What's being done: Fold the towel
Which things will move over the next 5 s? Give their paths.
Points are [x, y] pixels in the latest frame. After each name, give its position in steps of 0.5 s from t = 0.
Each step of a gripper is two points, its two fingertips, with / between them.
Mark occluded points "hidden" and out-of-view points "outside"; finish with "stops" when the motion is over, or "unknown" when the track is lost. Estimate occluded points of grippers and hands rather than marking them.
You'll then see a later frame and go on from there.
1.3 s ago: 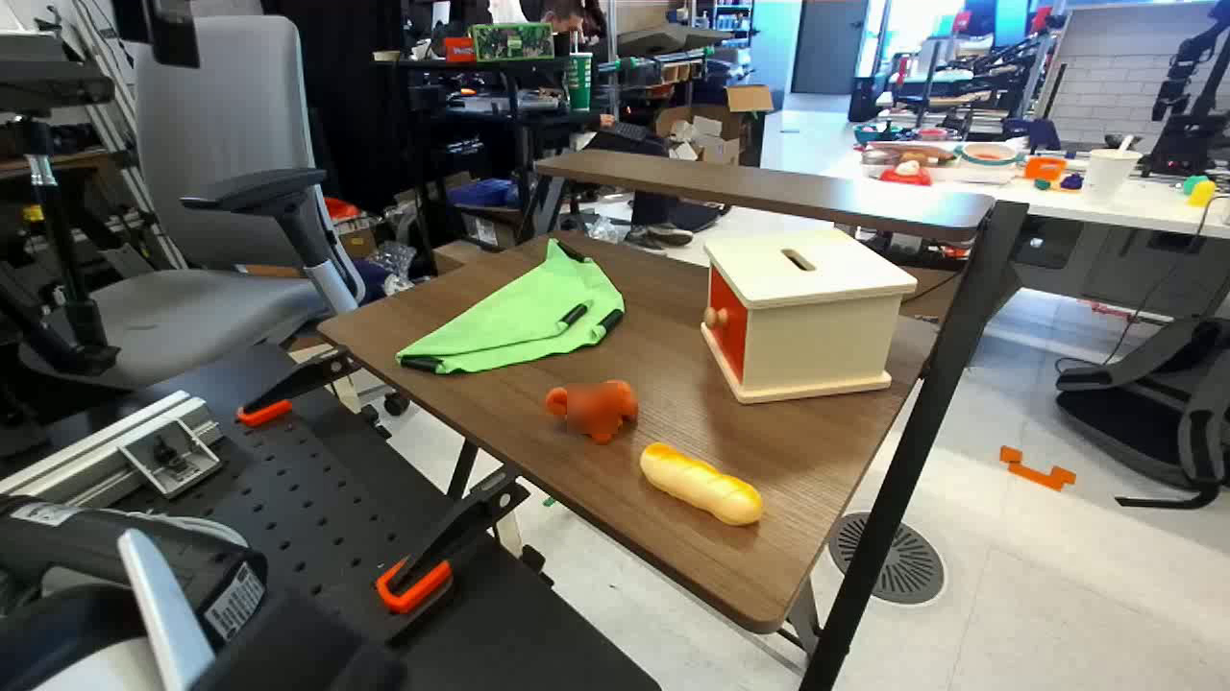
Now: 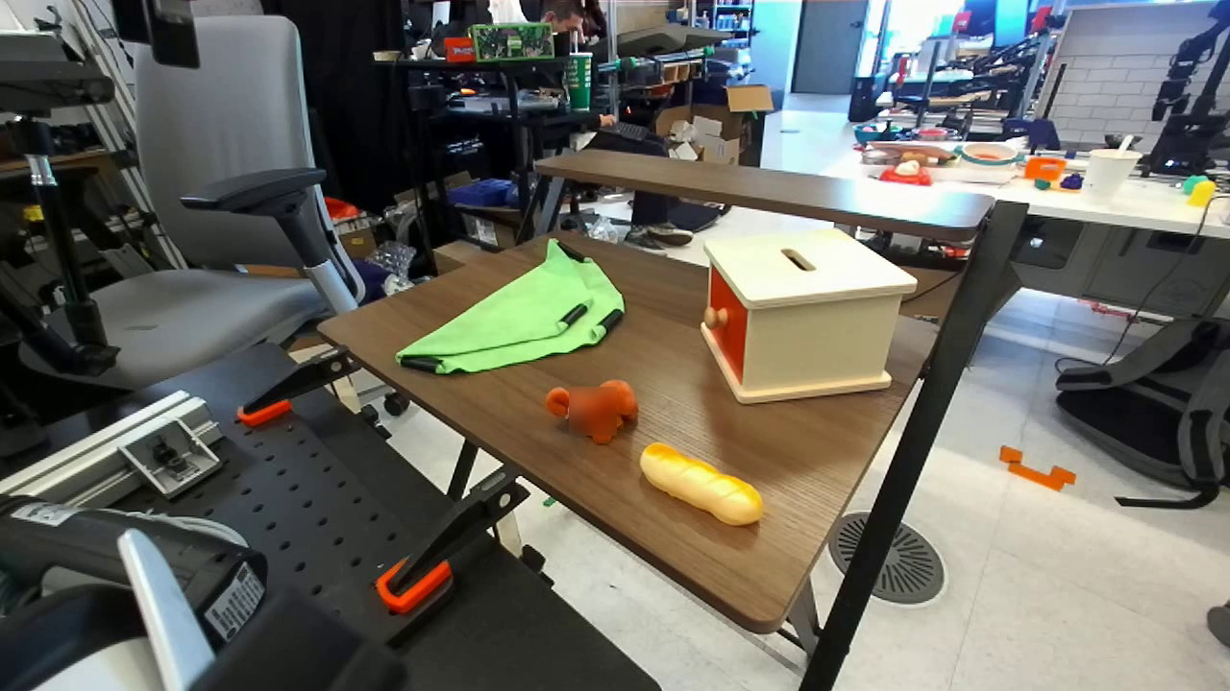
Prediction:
gripper: [176, 60]/[141, 41] [289, 107]/[266, 81] [351, 201]/[348, 162] [363, 304]/[381, 253] [366, 372]/[394, 317] [390, 399]/[416, 345] [414, 398]/[429, 361] [423, 386]/[426, 377] [433, 368]/[434, 363] [412, 314]/[413, 309] [440, 242]/[441, 238]

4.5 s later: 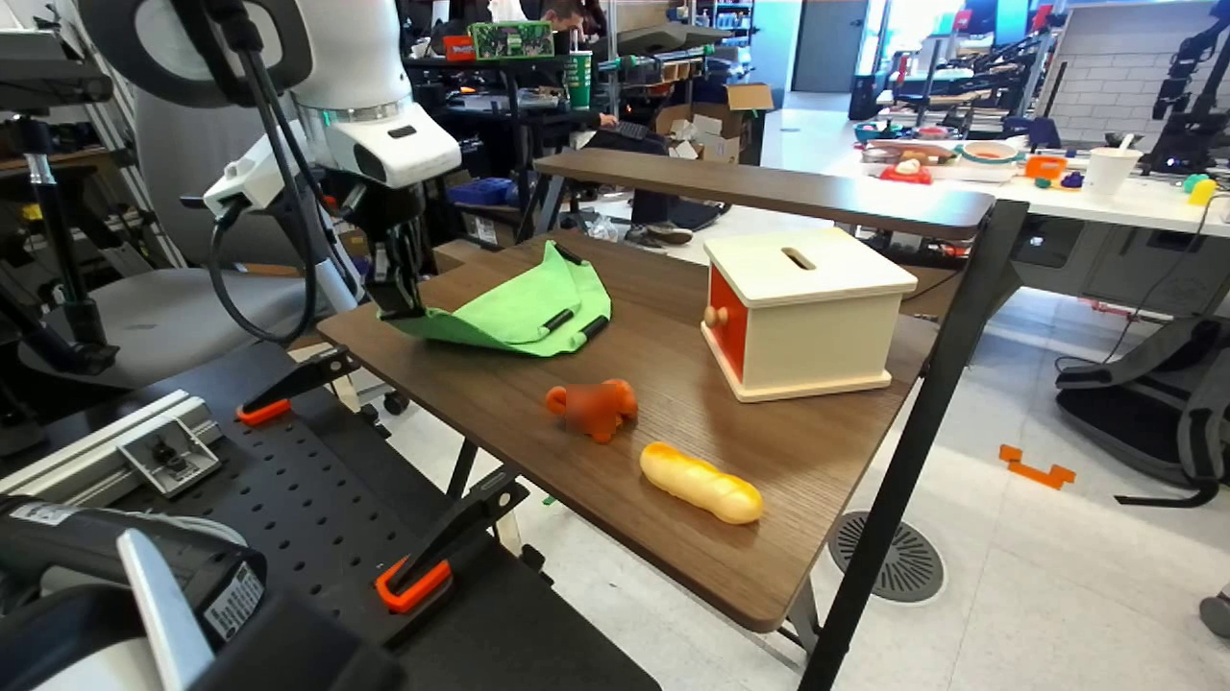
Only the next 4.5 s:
green towel: [517, 309] [523, 295] [532, 278] [538, 293] [542, 303] stops
gripper: [413, 319]/[414, 314] [437, 246]/[438, 241] [481, 211]/[482, 206] [516, 232]/[517, 227] [529, 272]/[530, 268] [554, 282]/[555, 278] [568, 291]/[569, 287] [566, 298]/[575, 273] [561, 291]/[576, 247] [501, 240]/[513, 194]

